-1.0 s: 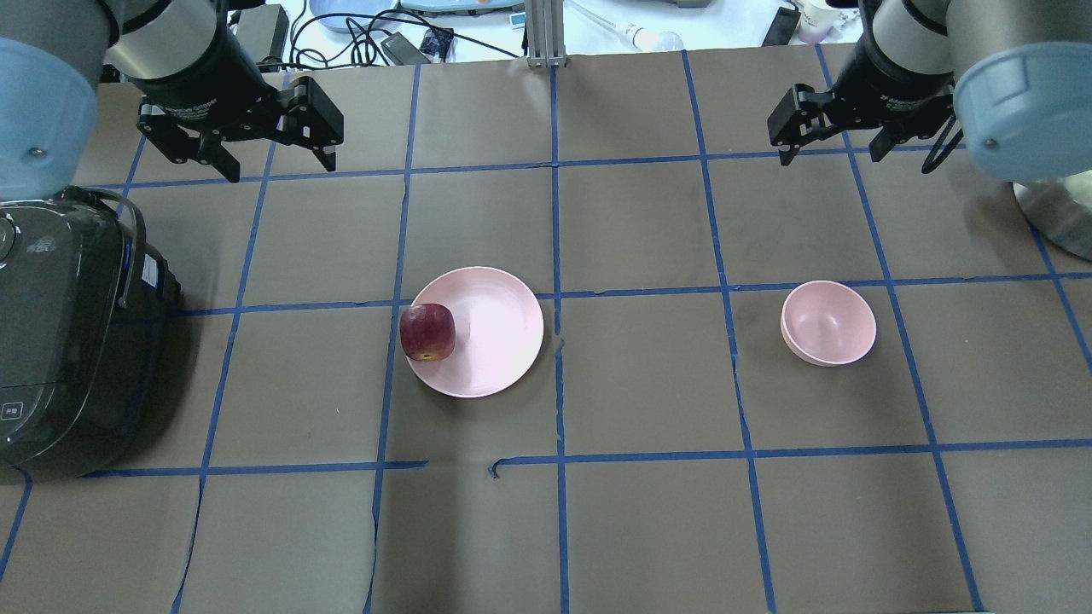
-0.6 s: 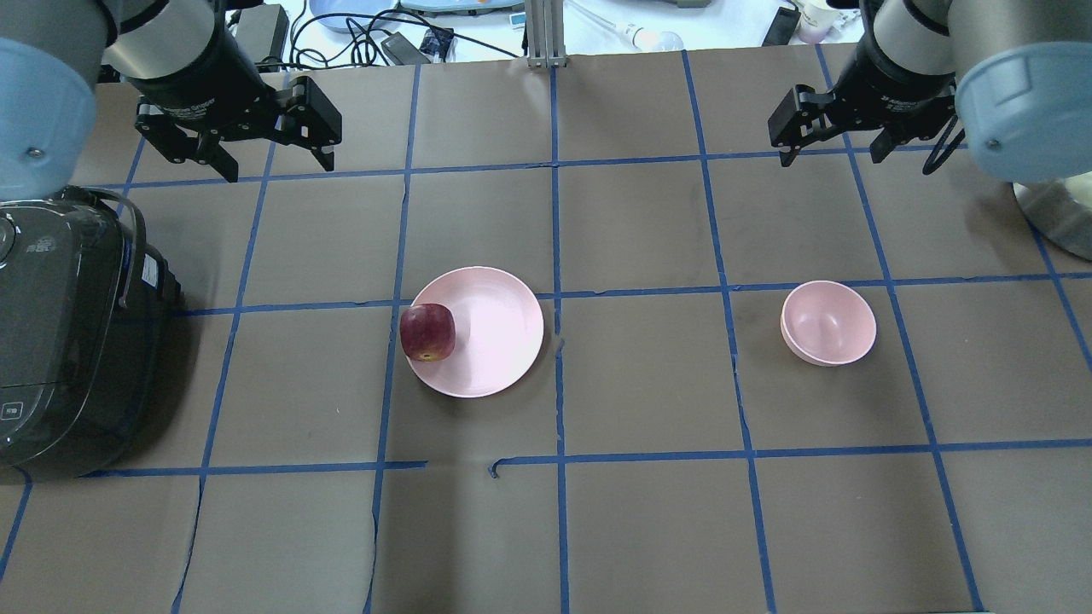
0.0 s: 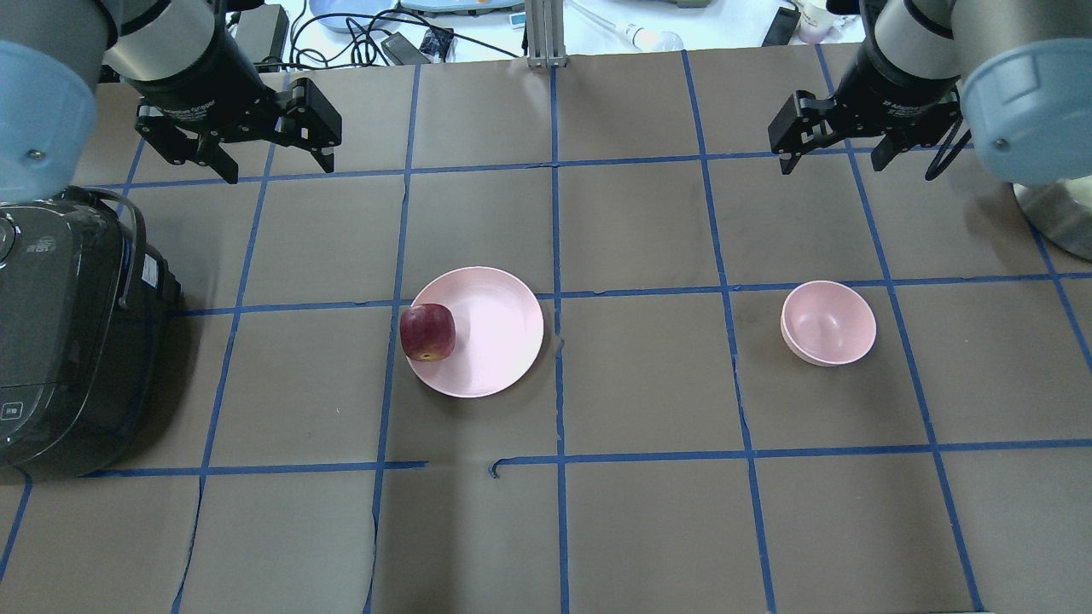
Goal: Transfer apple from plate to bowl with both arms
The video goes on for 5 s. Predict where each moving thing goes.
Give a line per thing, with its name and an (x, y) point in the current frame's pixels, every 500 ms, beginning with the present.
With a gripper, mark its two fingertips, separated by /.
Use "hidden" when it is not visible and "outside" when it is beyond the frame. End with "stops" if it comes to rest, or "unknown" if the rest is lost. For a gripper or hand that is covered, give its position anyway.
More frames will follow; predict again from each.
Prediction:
red apple: (428, 333) (428, 333) (428, 333) (428, 333) (428, 333) (428, 333) (428, 333) (435, 326) (445, 293) (497, 255) (543, 246)
pink bowl: (828, 322) (828, 322) (828, 322) (828, 322) (828, 322) (828, 322) (828, 322) (828, 322) (828, 322) (824, 314) (807, 274)
robot's left gripper: (241, 177)/(328, 166) (236, 177)/(324, 166) (238, 175)/(327, 165) (269, 208)/(352, 193) (319, 263)/(393, 238) (376, 306)/(441, 283) (394, 327)/(457, 315) (407, 332)/(458, 324) (420, 293)/(469, 278) (483, 264)/(523, 229) (521, 264)/(556, 222)
robot's right gripper: (786, 168)/(870, 166) (786, 188)/(872, 186) (788, 198)/(874, 196) (791, 197)/(878, 195) (791, 205)/(881, 202) (805, 206)/(891, 205) (861, 244)/(940, 250) (855, 294)/(924, 301) (835, 314)/(900, 322) (817, 317)/(861, 325) (837, 284)/(840, 285)

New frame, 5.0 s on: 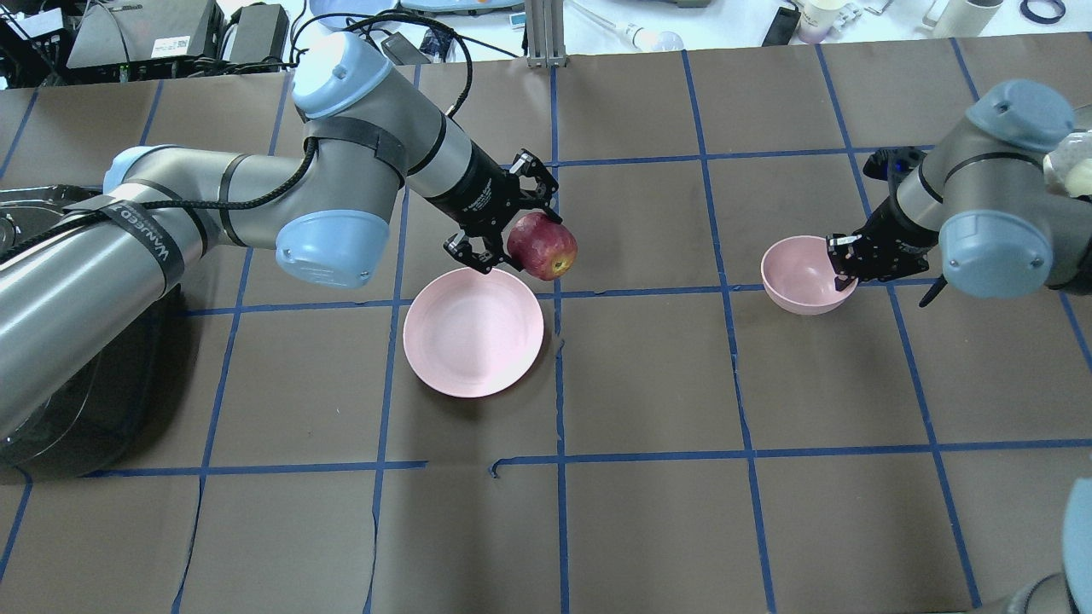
red apple: (543, 246) (544, 246) (546, 249) (561, 267) (580, 293) (600, 319) (606, 334) stops
pink bowl: (809, 275) (749, 269) (664, 305) (622, 334) (615, 340) (608, 345) stops
robot's left gripper: (521, 264)/(555, 222) (523, 264)/(557, 222) (524, 267)/(558, 225) (546, 278)/(579, 234) (568, 294)/(602, 251) (582, 338)/(618, 298) (585, 352)/(620, 315) (581, 336)/(626, 287) (558, 259)/(613, 207) (490, 259)/(563, 211) (364, 210)/(450, 194)
robot's right gripper: (838, 285)/(841, 286) (761, 272)/(764, 273) (686, 325)/(689, 325) (627, 341)/(649, 341) (679, 281)/(740, 281) (742, 221)/(811, 222) (758, 205)/(832, 208) (766, 216)/(844, 220) (778, 216)/(864, 220) (767, 209)/(858, 212) (770, 204)/(864, 206)

